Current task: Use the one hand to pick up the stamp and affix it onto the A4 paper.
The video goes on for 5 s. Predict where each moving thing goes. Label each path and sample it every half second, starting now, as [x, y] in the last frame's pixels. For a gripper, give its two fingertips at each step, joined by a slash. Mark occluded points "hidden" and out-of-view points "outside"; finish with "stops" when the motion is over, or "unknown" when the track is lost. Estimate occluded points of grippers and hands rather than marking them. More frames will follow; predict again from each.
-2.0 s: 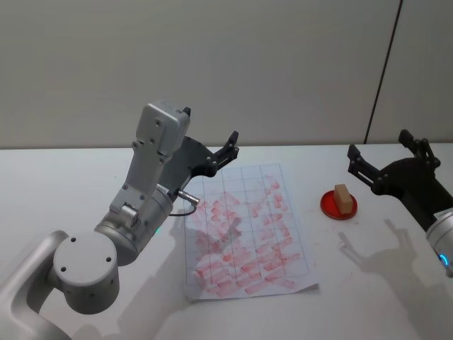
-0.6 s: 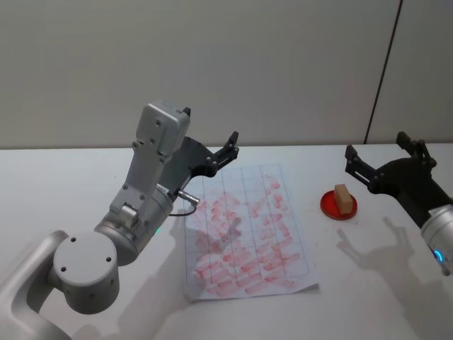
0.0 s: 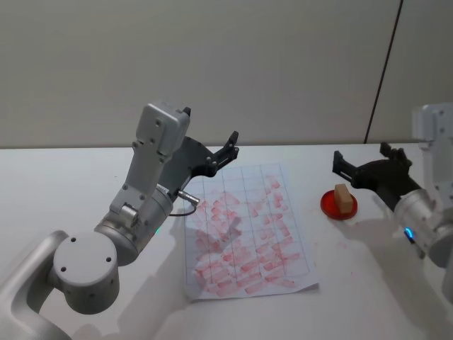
wooden stamp block: [343, 198] [343, 198] [343, 198] [342, 199] [336, 190] [329, 168] [299, 171] [274, 178] [263, 191] [262, 194] [275, 171]
robot's right gripper: [335, 158]/[378, 149] [320, 174]/[360, 166] [317, 188]/[354, 181] [326, 198]/[346, 195] [332, 196]/[342, 194] [321, 167]/[331, 165] [288, 171]/[297, 168] [265, 180]/[274, 177] [256, 192]/[265, 189] [256, 198]/[264, 195] [256, 197]/[264, 194]

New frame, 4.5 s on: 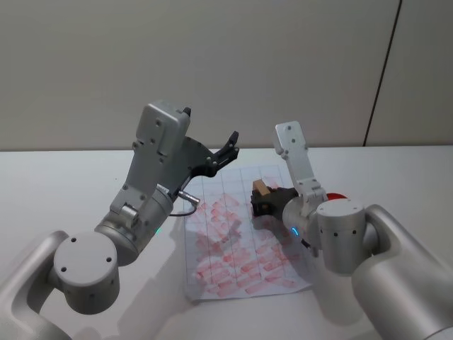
wooden stamp block: [262, 194] [275, 171] [289, 148] [302, 134] [317, 158] [332, 182] [337, 198] stops
robot's right gripper: [256, 198]/[264, 195] [256, 197]/[264, 194] [263, 158]/[272, 155] [300, 129]/[310, 127] [321, 155]/[331, 154] [327, 186]/[337, 185] [327, 198]/[342, 196] [315, 183]/[350, 177] [319, 156]/[362, 147] [326, 141]/[371, 130] [342, 147]/[389, 134]

